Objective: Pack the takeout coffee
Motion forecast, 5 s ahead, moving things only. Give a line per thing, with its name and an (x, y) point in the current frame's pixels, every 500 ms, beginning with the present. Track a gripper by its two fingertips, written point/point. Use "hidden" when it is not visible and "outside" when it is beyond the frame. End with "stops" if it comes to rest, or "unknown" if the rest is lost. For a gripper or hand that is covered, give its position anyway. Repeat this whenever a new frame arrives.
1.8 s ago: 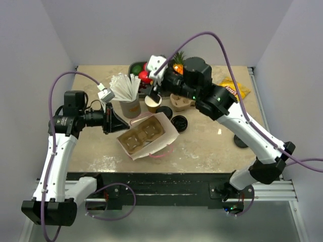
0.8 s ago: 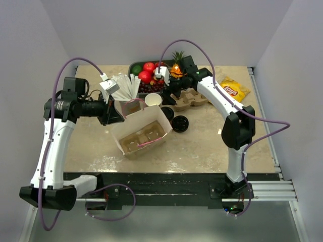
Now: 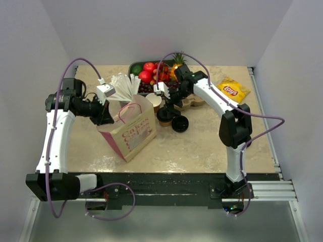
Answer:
paper bag with pink handles: (129, 128) (129, 128) (129, 128) (130, 129) (134, 128) (138, 126) (139, 126) (140, 126) (142, 132) stops
coffee cup with black lid: (165, 116) (165, 117) (164, 119) (163, 112) (157, 91) (152, 82) (151, 95) (151, 116) (150, 126) (146, 126) (149, 127)
robot's left gripper: (114, 121)/(114, 121) (114, 121)/(114, 121) (114, 121)/(114, 121) (115, 121)/(115, 121) (118, 124)/(118, 124) (122, 121)/(122, 121) (124, 118)/(124, 118) (125, 119)/(125, 119) (127, 126)/(127, 126) (129, 126)/(129, 126) (129, 128)/(129, 128)
robot's right gripper: (168, 117)/(166, 104) (167, 121)/(163, 108) (166, 122)/(162, 110) (165, 119)/(163, 107) (162, 90)/(164, 75) (151, 92)/(153, 73) (160, 100)/(162, 79) (152, 124)/(150, 105) (155, 131)/(151, 115) (149, 130)/(145, 114) (158, 139)/(151, 125)

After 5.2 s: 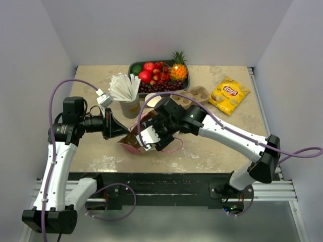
paper bag with pink handles: (145, 132) (145, 132) (145, 132) (144, 132) (143, 131) (142, 130) (141, 129) (136, 125) (133, 123) (135, 123) (137, 123)
coffee cup with black lid: (150, 128) (150, 128) (150, 128) (150, 128) (149, 127) (148, 126) (146, 127) (143, 123) (140, 120) (141, 119) (143, 119)
robot's left gripper: (130, 131)/(130, 131) (130, 129)/(130, 129) (129, 128)/(129, 128) (129, 133)/(129, 133) (129, 129)/(129, 129) (126, 124)/(126, 124) (127, 126)/(127, 126) (124, 118)/(124, 118) (120, 114)/(120, 114) (120, 113)/(120, 113) (121, 116)/(121, 116)
robot's right gripper: (158, 139)/(150, 126) (151, 134)/(145, 121) (152, 135)/(149, 120) (149, 129)/(149, 115) (145, 126)/(147, 111) (146, 127)/(149, 113) (146, 128)/(150, 114) (143, 125)/(147, 113) (139, 121)/(143, 110) (140, 122)/(144, 110) (142, 126)/(147, 112)

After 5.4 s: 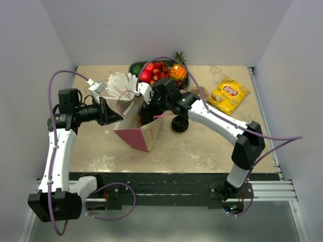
paper bag with pink handles: (139, 124) (140, 124) (145, 128) (143, 131) (139, 130) (139, 131) (142, 132) (143, 132) (141, 130) (140, 128) (141, 127)
brown cardboard cup carrier: hidden (138, 131) (140, 133) (141, 139) (140, 138) (140, 138) (141, 138) (142, 138) (142, 138) hidden hidden
coffee cup with black lid: (145, 118) (143, 121) (148, 124) (151, 131) (147, 130) (147, 131) (150, 132) (150, 132) (149, 130) (149, 125) (149, 124)
robot's left gripper: (123, 117)/(123, 117) (125, 116)/(125, 116) (130, 123)/(130, 123) (126, 124)/(126, 124) (127, 125)/(127, 125) (127, 121)/(127, 121) (129, 124)/(129, 124) (131, 122)/(131, 122) (131, 121)/(131, 121) (129, 118)/(129, 118) (129, 116)/(129, 116)
robot's right gripper: (144, 120)/(151, 103) (140, 110)/(148, 93) (152, 103)/(161, 86) (158, 112)/(166, 94) (158, 88)/(168, 74) (149, 95)/(151, 86) (157, 128)/(155, 123) (151, 129)/(151, 128) (149, 126)/(148, 125) (147, 122)/(146, 121) (142, 116)/(140, 109)

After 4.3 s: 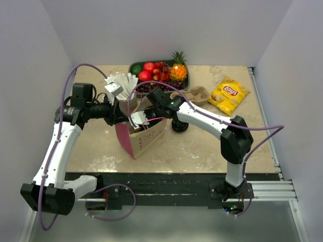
white wrapped straw: (120, 99) (120, 99) (120, 99) (120, 99) (120, 99) (120, 99) (120, 99) (120, 99) (114, 90) (116, 80) (128, 100)
robot's left gripper: (129, 119)/(129, 119) (129, 118)/(129, 118) (127, 111)/(130, 114) (116, 84)/(127, 96) (94, 81)/(106, 86) (101, 97)/(111, 98) (104, 99)/(109, 100) (107, 97)/(107, 97) (102, 95)/(102, 95) (92, 85)/(92, 85) (106, 107)/(106, 107)
robot's right gripper: (147, 122)/(146, 121) (146, 122)/(145, 119) (142, 112)/(141, 103) (145, 90)/(148, 78) (160, 69)/(167, 62) (161, 73)/(168, 67) (162, 74)/(169, 67) (162, 76)/(169, 69) (162, 78)/(169, 71) (170, 74)/(178, 68) (181, 76)/(191, 71)

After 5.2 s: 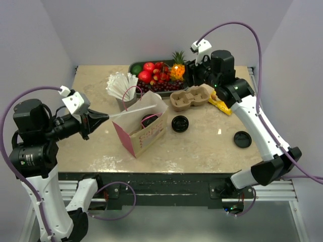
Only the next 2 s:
robot's left gripper: (108, 114)/(108, 115) (109, 117)/(109, 117) (112, 96)/(120, 105) (84, 85)/(105, 93) (75, 79)/(97, 81)
robot's right gripper: (183, 75)/(193, 70) (184, 79)/(194, 74) (184, 80)/(195, 75) (189, 88)/(206, 78) (204, 74)/(226, 67)

